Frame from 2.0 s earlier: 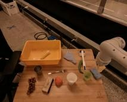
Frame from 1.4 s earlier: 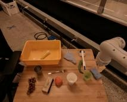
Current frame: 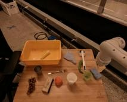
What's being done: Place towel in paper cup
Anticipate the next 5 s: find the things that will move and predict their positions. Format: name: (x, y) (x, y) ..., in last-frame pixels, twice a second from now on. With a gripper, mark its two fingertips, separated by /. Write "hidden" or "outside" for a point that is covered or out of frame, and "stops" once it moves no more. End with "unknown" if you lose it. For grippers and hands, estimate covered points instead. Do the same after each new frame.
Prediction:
robot's right gripper: (100, 73)/(97, 61) (99, 69)/(95, 57) (87, 61)/(83, 51) (85, 61)/(81, 50) (81, 59)/(79, 49) (74, 60)/(72, 50) (72, 60)/(70, 51) (72, 62)/(70, 53) (72, 63)/(70, 55) (71, 65)/(69, 57) (69, 63)/(69, 60)

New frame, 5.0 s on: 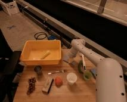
blue-gray towel: (69, 60) (71, 58) (73, 57) (75, 58) (75, 59) (75, 61) (73, 68) (70, 75) (68, 77) (68, 77) (69, 75)
robot's right gripper: (69, 63)/(69, 60) (70, 61)/(70, 60) (73, 58)/(73, 57) (78, 61)/(78, 60) (78, 61)/(78, 60) (78, 62)/(77, 61) (77, 70)/(77, 69) (74, 79)/(74, 78) (74, 79)/(73, 78) (74, 84)/(69, 77) (79, 84)/(70, 74)

